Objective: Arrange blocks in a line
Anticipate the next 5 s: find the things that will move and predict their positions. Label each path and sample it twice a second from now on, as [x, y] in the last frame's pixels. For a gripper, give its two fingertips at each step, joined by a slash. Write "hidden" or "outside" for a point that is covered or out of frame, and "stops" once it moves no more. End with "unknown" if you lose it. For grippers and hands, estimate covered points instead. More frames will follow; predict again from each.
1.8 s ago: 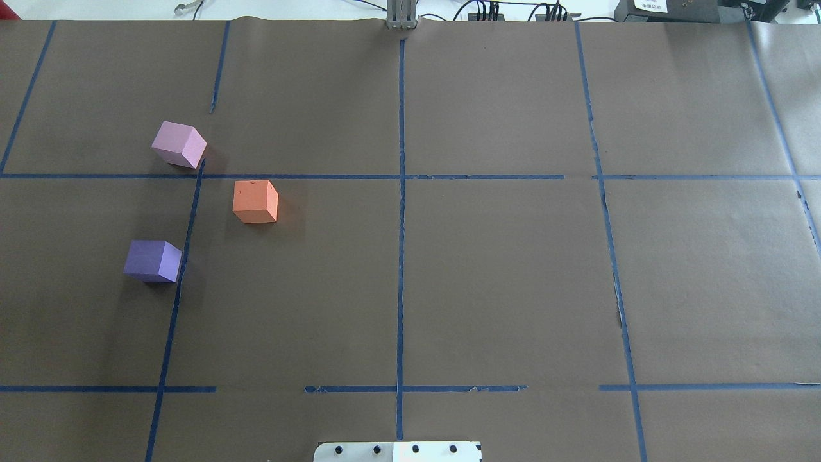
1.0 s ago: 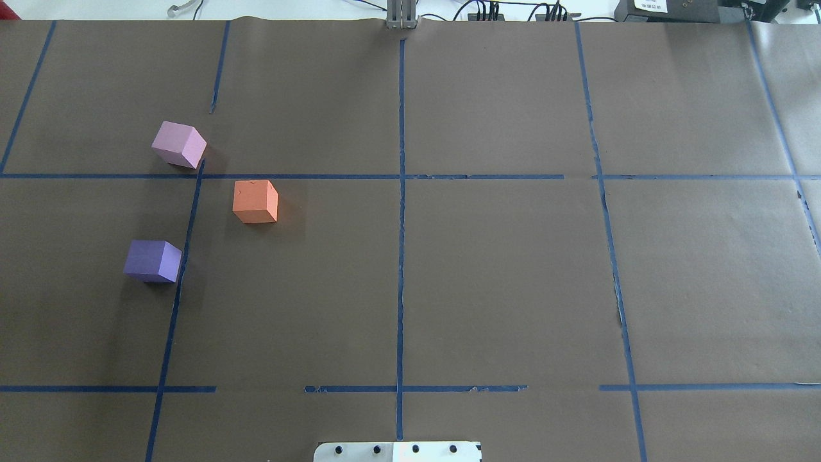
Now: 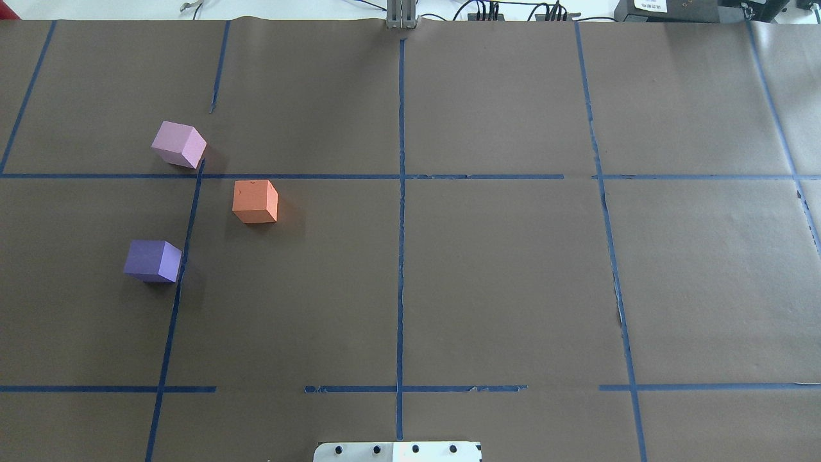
robot's left gripper: outside [23, 125]/[81, 125] [146, 158]/[200, 157] [199, 180]/[249, 181] [225, 185]/[273, 186] [223, 179]/[271, 181] [223, 182]/[270, 184] [226, 190]/[273, 192] [230, 201]/[277, 203] [234, 203]/[279, 204] [239, 205]/[274, 206]

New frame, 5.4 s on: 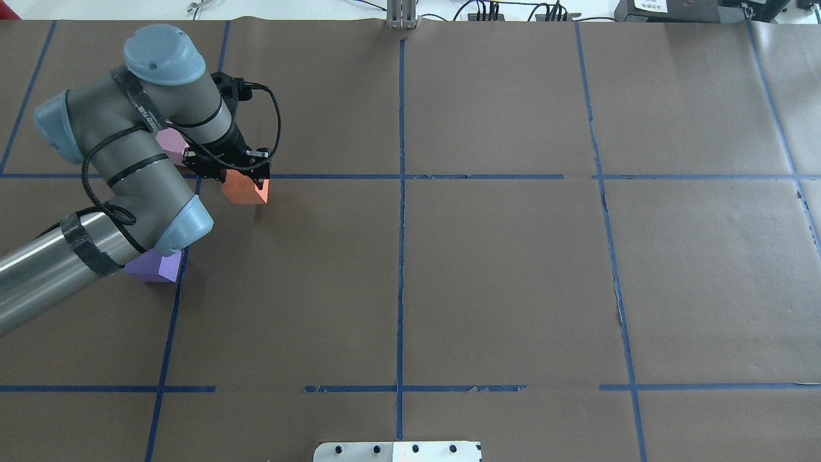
orange block: [245, 184] [192, 155] [106, 121] [60, 121] [75, 139] [120, 163] [145, 185] [148, 188] [150, 188] [155, 190] [159, 193]
robot's left gripper: [231, 187]/[259, 187] [180, 156]/[213, 158] [79, 117]/[116, 123] [17, 120]/[54, 128] [59, 137]/[92, 140] [108, 164]/[137, 167] [132, 187]/[160, 190] [134, 189]/[161, 192] [135, 189]/[162, 192] [142, 191]/[168, 194] [146, 195]/[172, 198]

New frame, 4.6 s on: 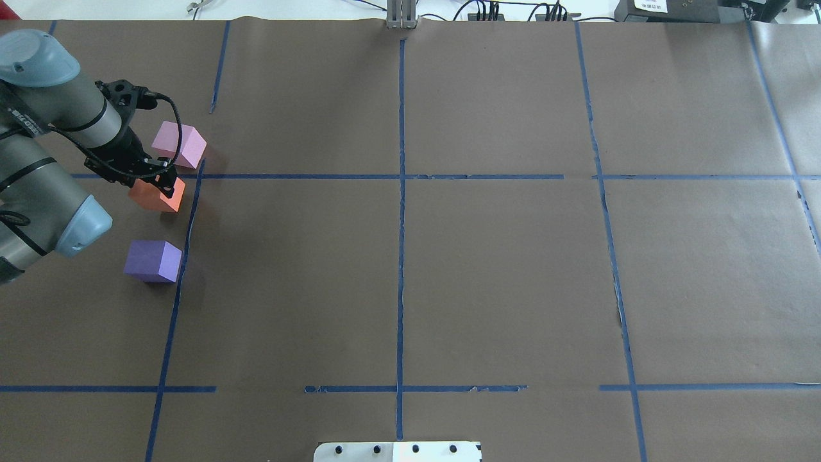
robot's left gripper: [143, 193]/[170, 195] [146, 195]/[173, 198] [148, 198]/[175, 201] [139, 196]/[179, 201] [136, 193]/[181, 198] [105, 154]/[153, 158] outside/[43, 110] outside outside outside outside

